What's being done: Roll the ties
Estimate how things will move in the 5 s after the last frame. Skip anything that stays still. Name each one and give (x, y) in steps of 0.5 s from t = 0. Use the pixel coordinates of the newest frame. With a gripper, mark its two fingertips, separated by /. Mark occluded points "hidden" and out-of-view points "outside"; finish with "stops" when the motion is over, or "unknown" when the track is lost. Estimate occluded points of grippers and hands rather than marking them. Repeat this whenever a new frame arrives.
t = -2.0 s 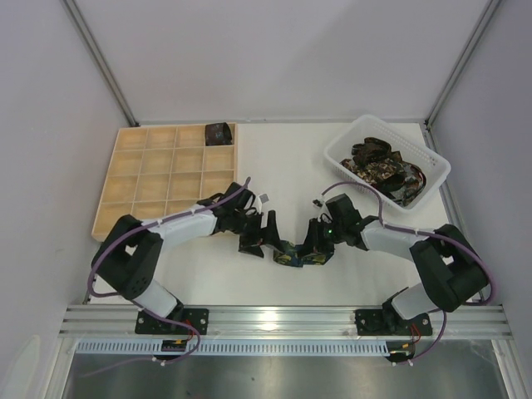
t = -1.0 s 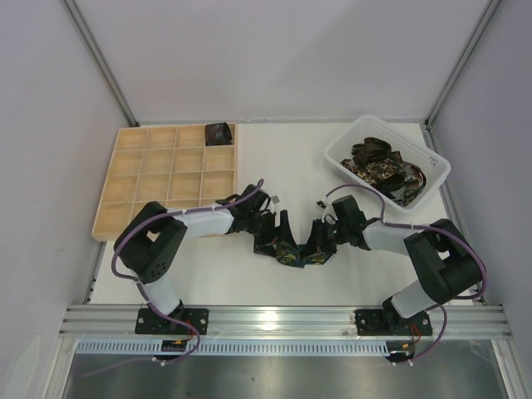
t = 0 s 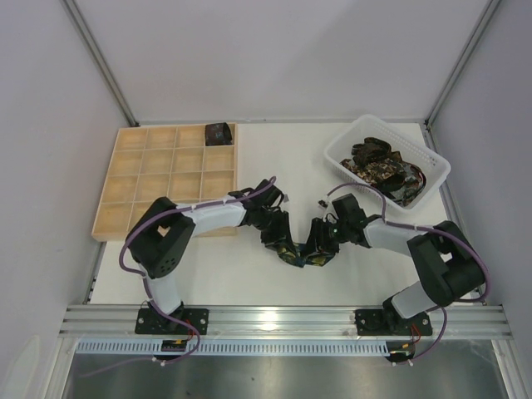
blue and yellow floral tie: (303, 254) (275, 234) (248, 217) (233, 212) (229, 213) (244, 225) (244, 242) (240, 249) (239, 250) (240, 248) (247, 244)
robot's left gripper: (289, 253)/(294, 251) (271, 235)/(277, 235) (238, 209)/(245, 209) (216, 203)/(223, 203) (220, 215)/(227, 214) (242, 225)/(246, 224) (237, 247)/(238, 247) (232, 255)/(232, 256) (230, 256)/(230, 258) (230, 254)/(230, 256) (232, 246)/(234, 245)
robot's right gripper: (301, 254)/(307, 256) (311, 245)/(321, 247) (318, 253)/(328, 254) (318, 254)/(327, 255) (311, 253)/(322, 254) (289, 231)/(302, 229) (284, 230)/(287, 225) (267, 236)/(265, 232) (265, 234)/(261, 231) (266, 236)/(266, 236) (280, 239)/(280, 239)

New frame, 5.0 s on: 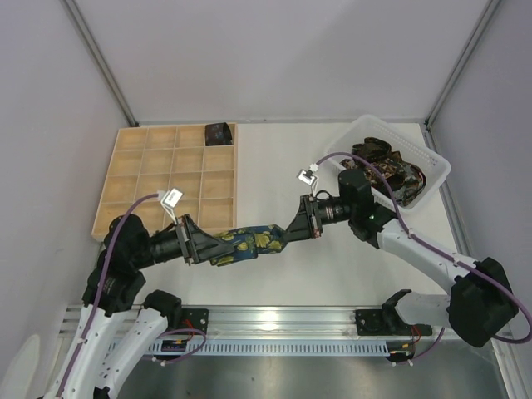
blue and yellow floral tie: (247, 244) (251, 246) (246, 238) (230, 217) (218, 208) (215, 209) stops
robot's left gripper: (232, 246)/(234, 245) (231, 248)/(235, 247) (226, 241)/(231, 238) (214, 212)/(221, 210) (198, 206)/(205, 205) (206, 206)/(213, 206) (204, 204)/(210, 205) (203, 206)/(209, 207) (204, 206)/(210, 207) stops
robot's right gripper: (280, 239)/(280, 239) (287, 243)/(287, 243) (279, 239)/(279, 239) (258, 215)/(258, 215) (231, 206)/(231, 206) (229, 212)/(229, 212) (225, 212)/(225, 212) (222, 217)/(222, 217) (224, 216)/(224, 216) (228, 214)/(228, 214) (224, 215)/(228, 216)

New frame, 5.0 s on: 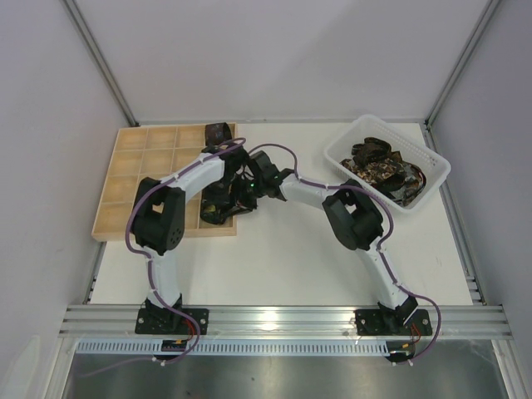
robot's left gripper: (206, 210)/(212, 211) (209, 212)/(215, 214) (208, 215)/(219, 218) (209, 221)/(229, 225) (211, 212)/(237, 216) (206, 206)/(234, 208) (207, 217)/(207, 217) (220, 214)/(220, 214) (223, 215)/(223, 215) (215, 203)/(216, 203) (189, 228)/(210, 222)
robot's right gripper: (224, 215)/(228, 216) (250, 204)/(257, 207) (279, 195)/(286, 199) (294, 202)/(300, 205) (294, 203)/(300, 206) (293, 204)/(299, 207) (292, 206)/(299, 209) (294, 210)/(301, 214) (294, 210)/(300, 214) (291, 213)/(298, 216) (291, 236)/(314, 238)

